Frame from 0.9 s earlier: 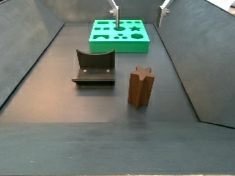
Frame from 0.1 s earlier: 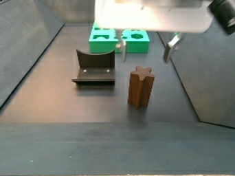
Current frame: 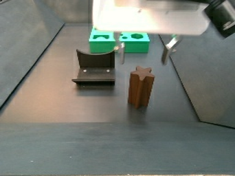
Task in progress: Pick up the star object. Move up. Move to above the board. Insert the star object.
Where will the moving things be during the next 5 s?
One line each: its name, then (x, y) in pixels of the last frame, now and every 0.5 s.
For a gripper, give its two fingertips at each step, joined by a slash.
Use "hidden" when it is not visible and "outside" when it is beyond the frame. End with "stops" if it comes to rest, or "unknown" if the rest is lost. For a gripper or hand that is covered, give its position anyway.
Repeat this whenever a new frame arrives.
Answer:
brown star-shaped peg: (141, 87) (141, 87) (139, 89) (139, 88) (137, 84) (142, 67) (156, 46) (170, 26) (171, 13) (156, 3) hidden
white two-finger gripper: (122, 64)/(164, 65) (116, 83)/(155, 83) (127, 91)/(150, 91) (127, 92)/(150, 91) (124, 87)/(149, 87) (128, 71)/(156, 71) (139, 51)/(172, 51) (150, 31)/(188, 31) outside outside outside

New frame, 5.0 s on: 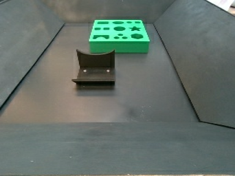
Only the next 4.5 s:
brown star-shaped peg: hidden hidden hidden hidden hidden hidden hidden (133, 11) (135, 14) (136, 18)
white two-finger gripper: outside outside outside outside outside outside outside (126, 10)/(140, 10) (127, 14)/(142, 14) (129, 18)/(143, 19)

